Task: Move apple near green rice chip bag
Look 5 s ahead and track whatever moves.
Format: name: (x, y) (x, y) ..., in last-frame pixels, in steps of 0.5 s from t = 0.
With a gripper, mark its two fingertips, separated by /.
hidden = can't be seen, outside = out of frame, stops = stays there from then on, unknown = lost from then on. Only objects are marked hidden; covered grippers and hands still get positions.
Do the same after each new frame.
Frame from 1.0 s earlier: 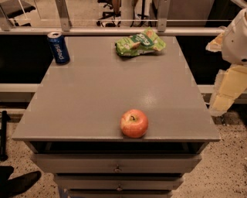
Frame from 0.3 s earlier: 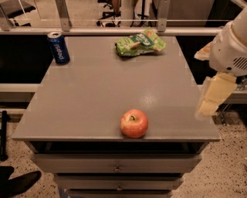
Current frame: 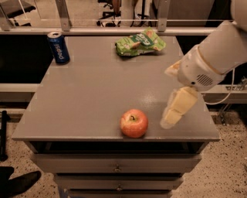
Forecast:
red apple: (134, 123) (134, 123) (134, 123) (134, 123) (134, 127) (145, 111) (155, 97) (163, 86) (171, 74) (170, 61) (165, 47)
robot gripper: (165, 126)/(165, 72) (139, 137)/(142, 84) (128, 150)/(133, 95) (127, 152)/(133, 106) (128, 143)/(134, 114) (138, 124)/(144, 99) (146, 110)/(153, 87) (154, 98)/(162, 76) (162, 87)/(170, 65) (161, 72)/(170, 52) (155, 56)/(165, 40)

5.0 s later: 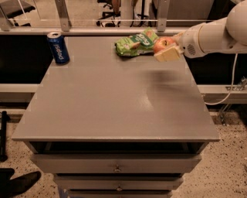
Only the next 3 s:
red apple: (165, 47) (156, 47) (151, 49) (148, 51) stops
robot gripper: (155, 56)/(165, 40) (147, 54)/(156, 40) (142, 56)/(151, 42) (140, 57)/(149, 44) (139, 59)/(148, 44) (139, 62)/(147, 42) (139, 65)/(146, 40)

